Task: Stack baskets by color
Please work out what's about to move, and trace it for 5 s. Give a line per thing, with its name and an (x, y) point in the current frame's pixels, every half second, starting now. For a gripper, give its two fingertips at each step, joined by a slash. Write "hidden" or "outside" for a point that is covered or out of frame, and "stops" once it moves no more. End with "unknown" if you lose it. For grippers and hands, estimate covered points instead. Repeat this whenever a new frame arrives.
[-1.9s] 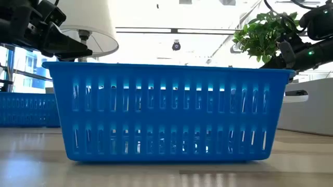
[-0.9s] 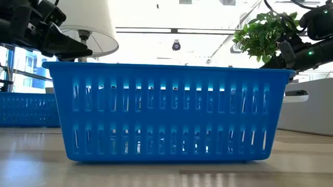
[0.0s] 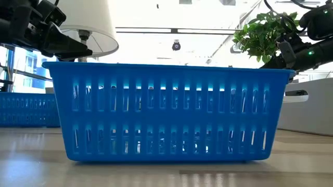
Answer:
robot's right gripper: (251, 76)/(252, 79) (251, 76)/(252, 79) (251, 76)/(252, 79) (251, 76)/(252, 79) (251, 76)/(252, 79) (251, 76)/(252, 79) (250, 74)/(252, 78) (250, 71)/(251, 76) (259, 26)/(256, 35) (271, 20)/(269, 30) (283, 29)/(280, 39)

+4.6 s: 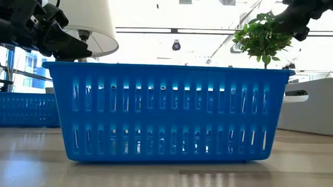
gray fabric basket: (309, 106) (309, 106) (309, 106) (309, 106) (309, 106) (309, 106) (309, 106) (306, 106) (297, 64) (240, 22) (197, 10)
robot's right gripper: (274, 24)/(272, 33) (284, 30)/(281, 40) (303, 28)/(298, 40) outside/(326, 48) outside outside outside outside outside (240, 7)/(240, 7) outside

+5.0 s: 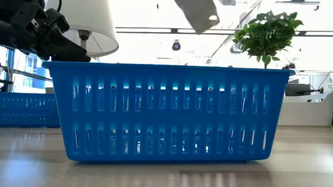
gray fabric basket: (197, 10) (194, 8) (191, 16) (180, 43) (172, 60) (169, 71) hidden hidden hidden hidden hidden
robot's right gripper: outside outside (183, 5)/(183, 5) (171, 40)/(171, 40) (171, 62)/(171, 62) (174, 71)/(174, 71) (177, 86)/(177, 86) (187, 89)/(187, 89) (192, 90)/(192, 90) (193, 90)/(193, 90) (194, 87)/(193, 85)

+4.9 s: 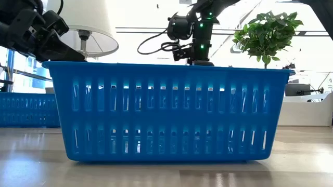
small blue plastic basket: (30, 110) (30, 110) (30, 110) (30, 110) (30, 110) (30, 110) (31, 110) (31, 101) (54, 76) (91, 44) (116, 35)
robot's left gripper: (88, 63)/(84, 59) (88, 61)/(84, 56) (83, 54)/(78, 49) (64, 61)/(56, 55) (42, 83)/(31, 80) (37, 99)/(26, 98) (26, 109)/(23, 109) (20, 103)/(20, 103) (38, 69)/(38, 69) (79, 40)/(79, 40) (108, 36)/(108, 36)
robot's right gripper: (194, 89)/(192, 88) (192, 68)/(192, 67) (199, 49)/(199, 49) (202, 49)/(203, 50) (203, 49)/(204, 50) (204, 49)/(204, 50) (203, 49)/(204, 50) (192, 40)/(194, 43) (184, 33)/(185, 36) (169, 21)/(171, 25) (155, 4)/(157, 9)

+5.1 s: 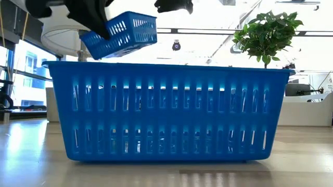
small blue plastic basket: (120, 36) (116, 47) (112, 68) (113, 70) (116, 66) (122, 56) (125, 52) (133, 53) (147, 60) (166, 58) (182, 51)
robot's left gripper: (111, 38)/(111, 38) (106, 49)/(106, 49) (99, 75)/(99, 75) (99, 74)/(99, 74) (101, 72)/(101, 72) (111, 51)/(111, 51) (115, 49)/(112, 51) (119, 46)/(108, 54) (120, 42)/(110, 51) (116, 34)/(108, 39) (106, 27)/(98, 26)
robot's right gripper: (155, 6)/(158, 11) (158, 15)/(160, 19) (152, 31)/(155, 36) (144, 51)/(148, 55) (140, 48)/(144, 54) (142, 50)/(146, 56) (145, 54)/(145, 54) (148, 57)/(148, 57) (161, 67)/(161, 67) (180, 59)/(180, 59) (192, 58)/(192, 58)

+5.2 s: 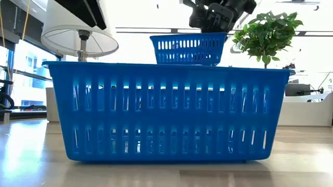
small blue plastic basket: (188, 49) (184, 64) hidden hidden hidden hidden hidden hidden hidden hidden hidden
robot's left gripper: (105, 28)/(96, 26) (102, 29)/(91, 26) (101, 29)/(91, 26) (100, 29)/(89, 25) stops
robot's right gripper: (194, 60)/(194, 60) (190, 75)/(190, 75) (189, 90)/(189, 90) (191, 94)/(191, 94) (191, 94)/(191, 96) (209, 76)/(208, 80) (281, 50)/(270, 59) outside outside outside outside

